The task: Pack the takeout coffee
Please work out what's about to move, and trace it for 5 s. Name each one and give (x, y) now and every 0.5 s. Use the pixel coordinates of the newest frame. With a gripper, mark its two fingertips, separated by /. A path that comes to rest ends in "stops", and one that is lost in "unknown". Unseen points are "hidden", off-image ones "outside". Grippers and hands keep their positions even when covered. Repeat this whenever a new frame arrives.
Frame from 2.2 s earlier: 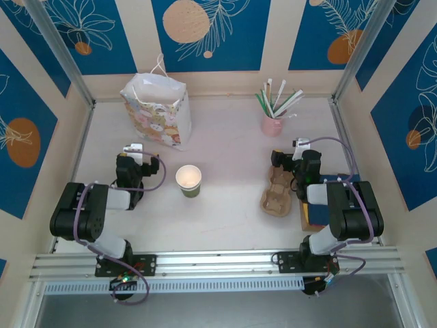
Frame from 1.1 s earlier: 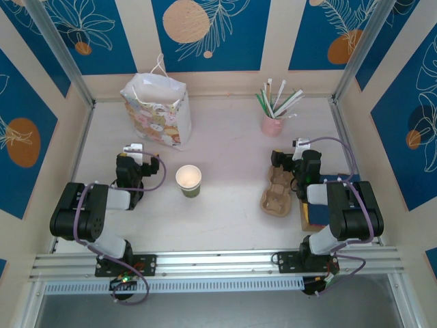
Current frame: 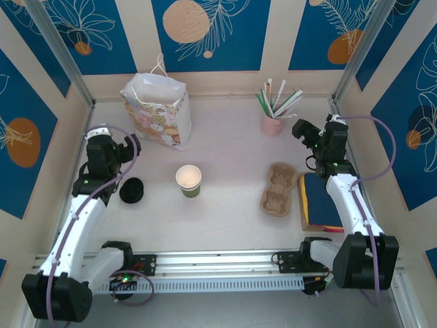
green paper cup: (189, 180) (189, 180) (189, 180) (189, 180) (189, 180) (185, 177) (179, 173) (174, 168) (174, 165) stops
green paper cup: (190, 182) (190, 182) (190, 182) (190, 182) (190, 182) (185, 179) (179, 175) (174, 170) (175, 167) stops
robot's left gripper: (104, 149)/(130, 138) (123, 172)/(145, 159) (159, 177)/(175, 173) (173, 176)/(179, 175) (176, 178)/(179, 177) (177, 177)/(177, 177) (165, 171)/(165, 171) (160, 166)/(160, 166) (161, 164)/(161, 164) stops
robot's right gripper: (301, 125)/(321, 137) (266, 127)/(289, 134) (230, 154)/(254, 151) (227, 157)/(251, 153) (227, 158)/(251, 153) (227, 158)/(251, 153) (225, 157)/(249, 152) (217, 158)/(241, 152) (198, 145)/(213, 146) (184, 150)/(194, 156) (180, 154)/(190, 161)

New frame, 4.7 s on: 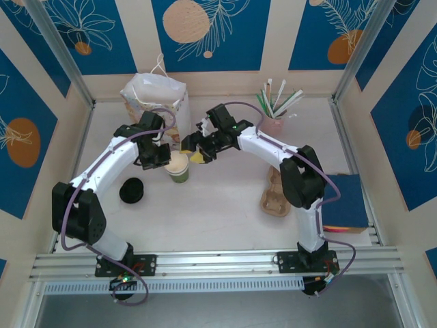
green paper cup: (178, 166) (178, 166) (177, 166) (177, 165) (177, 165) (175, 160) (171, 146) (186, 141) (198, 156) (211, 171) (221, 183)
robot's left gripper: (164, 164)/(164, 164) (165, 164)/(165, 164) (165, 164)/(165, 164) (165, 164)/(165, 164) (165, 164)/(165, 164) (162, 159)/(162, 159) (157, 146)/(157, 146) (171, 141)/(171, 141) (205, 159)/(205, 159) (209, 173)/(209, 173) (209, 178)/(209, 178)
robot's right gripper: (181, 152)/(191, 159) (180, 154)/(189, 161) (179, 155)/(189, 162) (179, 156)/(189, 162) (180, 157)/(190, 163) (186, 142)/(197, 148) (212, 131)/(224, 136) (236, 135)/(251, 141) (248, 141)/(268, 151) stops

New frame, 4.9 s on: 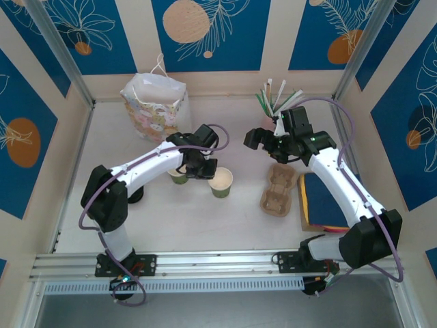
black cup lid: (132, 190) (132, 190) (132, 190) (132, 190) (132, 190) (132, 190) (132, 190) (132, 190) (131, 190) (149, 175) (171, 155)
robot's left gripper: (209, 178)/(209, 178) (206, 176)/(213, 176) (187, 158)/(207, 157) (142, 166)/(167, 158) (128, 185)/(147, 174) (138, 188)/(148, 183) (140, 185)/(147, 182) (140, 186)/(145, 184) (142, 186)/(142, 186) (144, 174)/(144, 173) (164, 148)/(164, 148)
robot's right gripper: (247, 143)/(268, 152) (245, 144)/(265, 153) (237, 145)/(258, 151) (218, 143)/(240, 143) (208, 140)/(231, 137) (207, 140)/(229, 137) (207, 141)/(230, 137) (207, 141)/(229, 138) (207, 142)/(229, 138) (205, 140)/(227, 137) (201, 139)/(222, 138)

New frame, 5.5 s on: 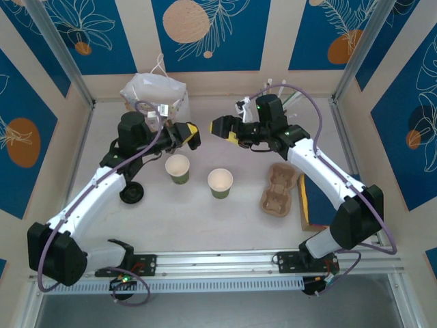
black cup lid: (193, 136) (207, 128) (214, 124) (217, 123) (218, 122) (219, 123) (220, 125) (220, 126) (222, 132) (226, 143) (229, 154)
robot's left gripper: (195, 131)/(195, 130) (207, 122)/(207, 122) (214, 118)/(214, 117) (215, 117)/(215, 117) (217, 117)/(217, 117) (218, 118)/(218, 118) (218, 118)/(218, 118) (219, 120)/(219, 120) (219, 126)/(219, 121) (201, 136)/(207, 129) (175, 155)/(195, 147)
robot's right gripper: (210, 130)/(225, 137) (217, 124)/(225, 137) (219, 122)/(224, 135) (221, 119)/(223, 133) (220, 119)/(222, 133) (221, 119)/(222, 132) (222, 119)/(223, 131) (221, 121)/(222, 133) (223, 123)/(225, 135) (229, 134)/(235, 143) (226, 156)/(239, 160)

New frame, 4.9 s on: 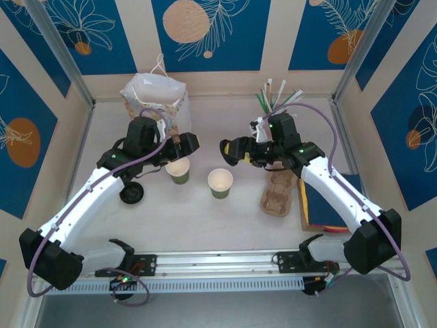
black cup lid: (229, 152) (226, 161) (222, 170) (218, 178) stops
robot's left gripper: (179, 152)/(197, 143) (168, 162)/(190, 156) (164, 165)/(187, 159) (164, 165)/(187, 159) (164, 165)/(187, 159) (164, 165)/(187, 160) (164, 166)/(187, 160) (164, 166)/(187, 160) (166, 166)/(188, 161) (186, 172)/(204, 168) (199, 179)/(209, 177)
robot's right gripper: (227, 151)/(238, 156) (219, 173)/(236, 168) (215, 180)/(230, 170) (216, 182)/(232, 172) (216, 182)/(231, 173) (215, 183)/(231, 174) (215, 184)/(231, 174) (214, 184)/(231, 174) (213, 184)/(233, 173) (224, 170)/(240, 168) (229, 172)/(240, 173)

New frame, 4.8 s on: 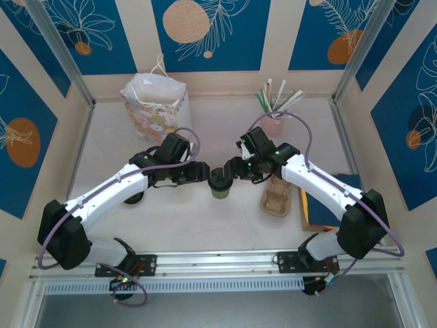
robot's left gripper: (196, 178)/(208, 176) (203, 179)/(210, 178) (206, 179)/(211, 178) stops

